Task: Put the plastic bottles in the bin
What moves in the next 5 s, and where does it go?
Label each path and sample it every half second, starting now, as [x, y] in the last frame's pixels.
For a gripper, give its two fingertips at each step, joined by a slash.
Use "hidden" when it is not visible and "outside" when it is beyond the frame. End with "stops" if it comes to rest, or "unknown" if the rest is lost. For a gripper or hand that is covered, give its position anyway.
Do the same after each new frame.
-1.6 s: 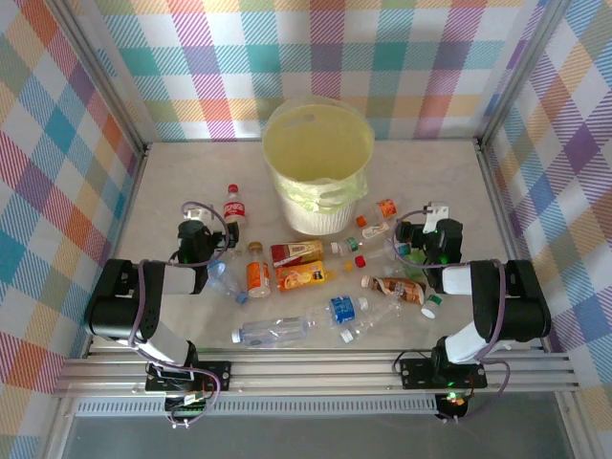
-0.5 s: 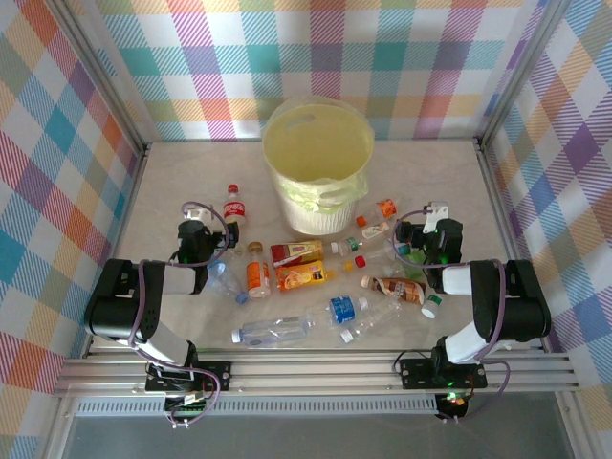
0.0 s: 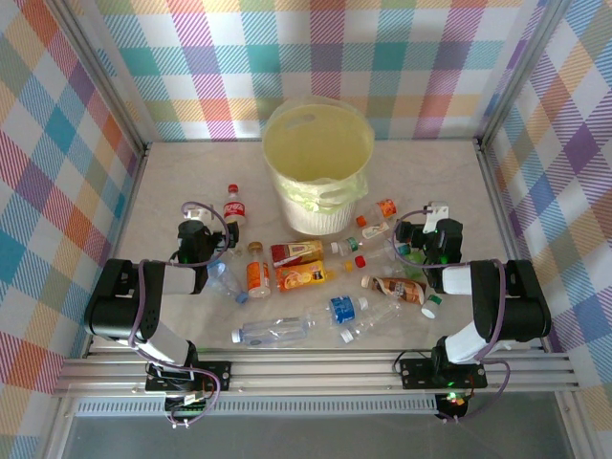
robot's left gripper: [198, 224]/[229, 222] [192, 213]/[225, 211] [219, 211]/[250, 209] [255, 232]/[282, 240] [271, 243]/[294, 254] [274, 245]/[296, 258] [276, 246]/[298, 258] stops
robot's right gripper: [404, 219]/[436, 219] [412, 206]/[446, 209] [417, 193]/[446, 207] [410, 192]/[432, 213] [389, 197]/[408, 215] [384, 201]/[401, 220] [380, 196]/[396, 215] [382, 188]/[396, 201] [381, 190]/[396, 204] [377, 196]/[390, 208] [383, 190]/[395, 199]

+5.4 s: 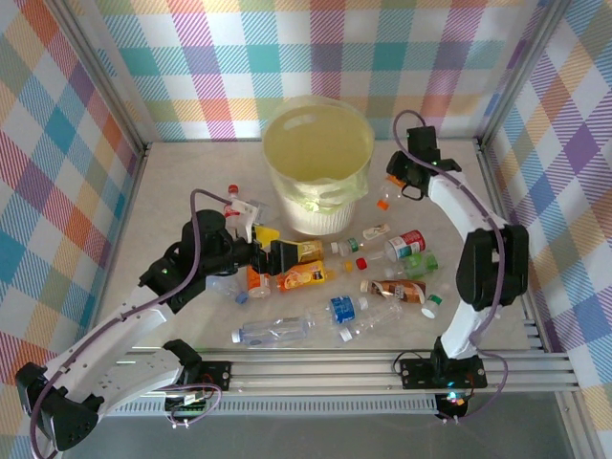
clear bottle with orange cap and label: [392, 186] [414, 175] [401, 159] [377, 129] [335, 130] [326, 150] [325, 163] [325, 172] hidden hidden hidden
robot's left gripper: [280, 235]/[302, 248] [287, 231]/[308, 245] [291, 223]/[311, 237] [279, 222]/[301, 238] [272, 227]/[297, 243] stops
robot's right gripper: [397, 165]/[411, 172] [422, 147]/[439, 153] [404, 131]/[425, 133] [369, 106]/[390, 104] [320, 112]/[339, 106] [310, 137]/[327, 132] [310, 155]/[327, 149] [310, 169]/[328, 162] [311, 171]/[329, 164] [308, 165]/[333, 156] [316, 127]/[352, 115]

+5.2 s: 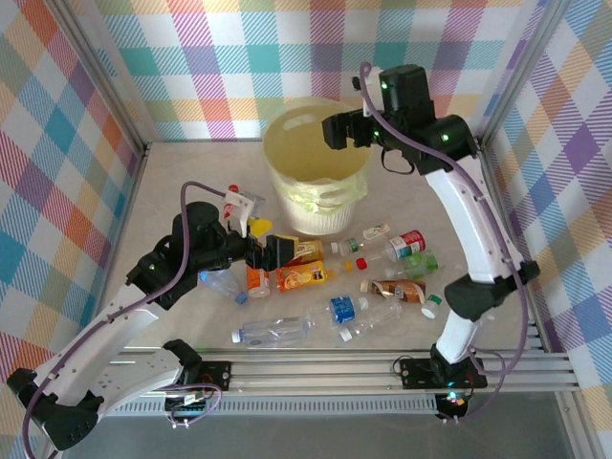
clear unlabelled bottle with white cap: [373, 318] [373, 318] [373, 318] [373, 318] [373, 318] [373, 318] [374, 321] [375, 319] [377, 317] [380, 313] [382, 310]
robot's left gripper: [273, 226]/[297, 241] [277, 229]/[300, 244] [284, 237]/[304, 254] [293, 259]/[314, 279] [298, 260]/[316, 286] stops
robot's right gripper: [329, 126]/[367, 115] [379, 169]/[421, 165] [387, 249]/[421, 255] [389, 266]/[421, 276] [395, 299]/[423, 315] [373, 305]/[400, 326] [368, 299]/[388, 320] [374, 299]/[389, 316] [378, 297]/[392, 312] [380, 292]/[396, 304] [380, 289]/[396, 299]

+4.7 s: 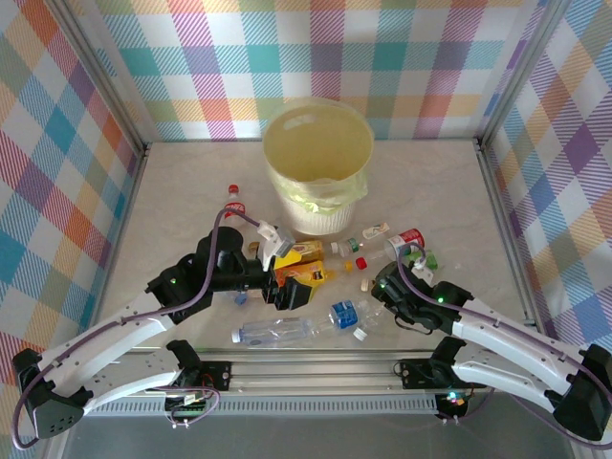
clear unlabelled bottle with white cap: [381, 310] [382, 310] [383, 310] [387, 284] [384, 231] [359, 153] [330, 129] [322, 151] [323, 166] hidden hidden
robot's left gripper: [301, 259]/[317, 287] [301, 261]/[317, 288] [301, 261]/[317, 288] [295, 256]/[313, 283] [282, 245]/[306, 266] [278, 250]/[305, 268] [285, 252]/[311, 270] [293, 258]/[318, 278] [299, 264]/[324, 287] [306, 271]/[330, 295] [315, 285]/[336, 314]
robot's right gripper: [380, 289]/[396, 300] [382, 290]/[398, 299] [381, 289]/[398, 299] [384, 279]/[401, 287] [381, 218]/[403, 218] [347, 134]/[372, 126] [315, 106]/[336, 98] [307, 136]/[325, 129] [309, 162]/[327, 156] [304, 164]/[329, 156] [316, 141]/[350, 129]

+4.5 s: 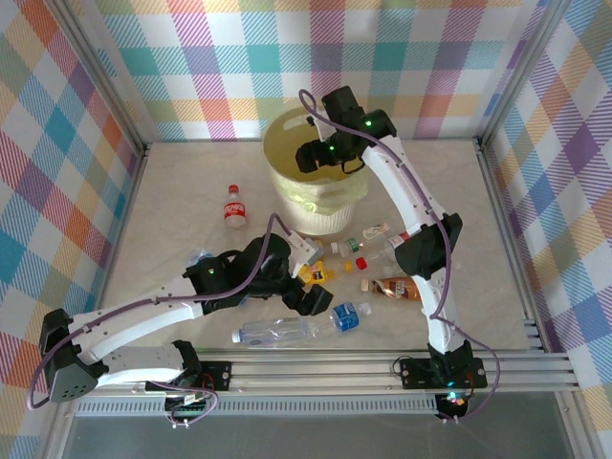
blue-label bottle with white cap: [338, 318] [338, 318] [338, 318] [338, 318] [340, 319] [343, 317] [350, 312] [347, 255] [333, 178] [328, 158] [325, 152]
robot's left gripper: [306, 271]/[330, 295] [315, 285]/[336, 314] [316, 293]/[335, 325] [314, 301]/[330, 329] [325, 310]/[340, 337] [328, 315]/[340, 334] [336, 312]/[347, 327] [340, 264]/[354, 274] [323, 188]/[338, 192] [319, 138]/[334, 139] [318, 143]/[332, 144]
robot's right gripper: [304, 164]/[329, 155] [316, 141]/[350, 129] [342, 190]/[376, 175] [369, 248]/[395, 228] [373, 266]/[398, 249] [375, 268]/[399, 251] [378, 283]/[398, 262] [390, 291]/[405, 260] [393, 265]/[409, 233] [387, 242]/[407, 215] [380, 235]/[402, 211]

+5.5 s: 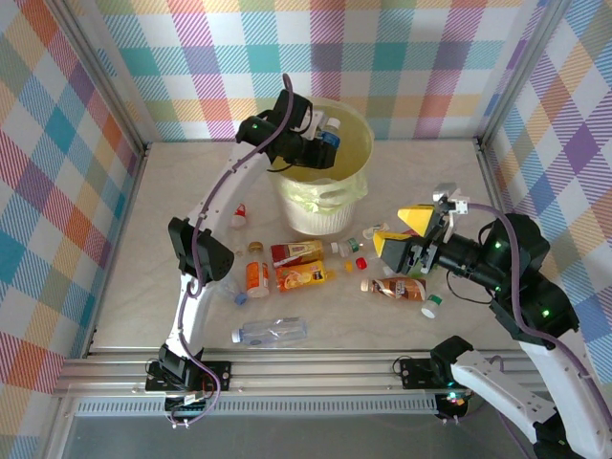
brown coffee bottle: [395, 288] [395, 288] [395, 288] [395, 288] [395, 288] [395, 288] [395, 289] [394, 292] [387, 296] [379, 299] [376, 299]
robot's left gripper: [313, 157]/[329, 159] [311, 157]/[333, 159] [305, 147]/[336, 152] [302, 138]/[331, 150] [299, 214]/[322, 238] [300, 237]/[321, 261] [311, 245]/[330, 271] [316, 251]/[335, 278] [320, 256]/[338, 285] stops
robot's right gripper: [375, 232]/[397, 211] [374, 232]/[398, 215] [378, 233]/[405, 220] [386, 240]/[419, 240] [392, 265]/[424, 274] [374, 275]/[408, 276] [371, 280]/[405, 277] [374, 287]/[406, 285] [371, 297]/[401, 294] [369, 306]/[396, 303] [364, 306]/[387, 303]

